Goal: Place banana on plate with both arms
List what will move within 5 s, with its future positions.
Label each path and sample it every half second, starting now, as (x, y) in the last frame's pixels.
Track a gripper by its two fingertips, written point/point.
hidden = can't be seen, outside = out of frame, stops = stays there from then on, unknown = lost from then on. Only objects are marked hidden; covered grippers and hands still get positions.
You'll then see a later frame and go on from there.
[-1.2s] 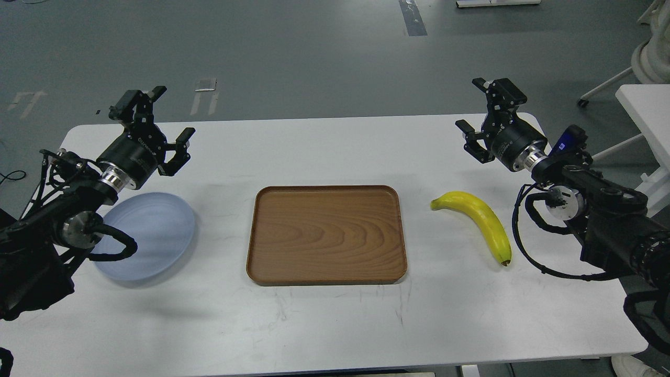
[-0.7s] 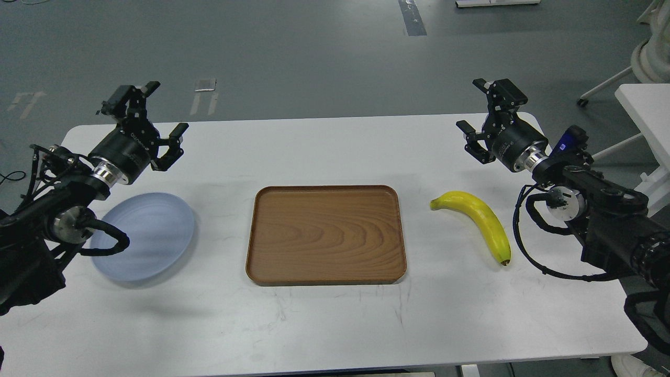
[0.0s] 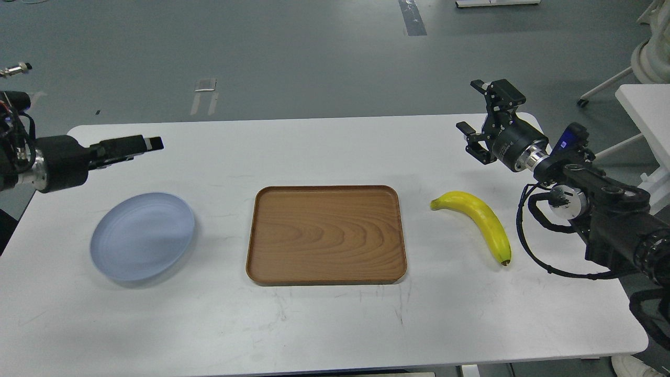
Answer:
light blue plate: (143, 237) (143, 237) (143, 237) (145, 236) (152, 230) (228, 204) (311, 199) (337, 219) (333, 229) stops
robot's left gripper: (162, 126)/(139, 141) (119, 215)/(81, 210) (112, 234)/(76, 234) (106, 241)/(106, 241) (106, 227)/(106, 227) (175, 154)/(175, 154) (287, 179)/(287, 179) (308, 200)/(308, 200) (313, 202)/(288, 193) (326, 101)/(305, 122) (153, 70)/(180, 110)
robot's right gripper: (479, 81)/(463, 120) (476, 80)/(460, 120) (475, 81)/(459, 120) (475, 81)/(459, 120) (475, 82)/(460, 121) (482, 80)/(467, 119) (496, 69)/(480, 109) (506, 60)/(488, 101) (505, 60)/(487, 101) (504, 63)/(487, 103) (500, 75)/(491, 114)

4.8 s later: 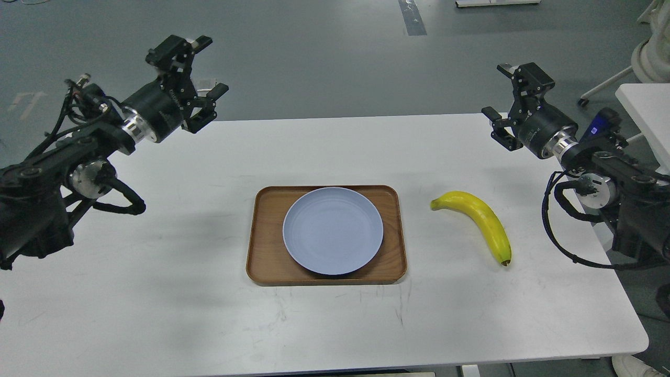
yellow banana: (479, 220) (479, 220) (479, 220) (479, 220) (479, 210) (467, 182) (385, 186) (354, 202) (349, 210) (344, 218) (343, 219)
robot's left gripper: (202, 37)/(221, 81) (143, 89)/(170, 126) (139, 88)/(167, 126) (139, 89)/(167, 126) (137, 88)/(165, 126) (125, 85)/(153, 123) (121, 80)/(150, 119) stops
robot's right gripper: (505, 64)/(488, 105) (479, 94)/(496, 122) (482, 177)/(516, 174) (463, 208)/(496, 197) (477, 219)/(482, 217) (471, 177)/(475, 175) (380, 185)/(384, 182) (347, 204)/(361, 195) (336, 205)/(365, 191) (362, 115)/(386, 135) unknown

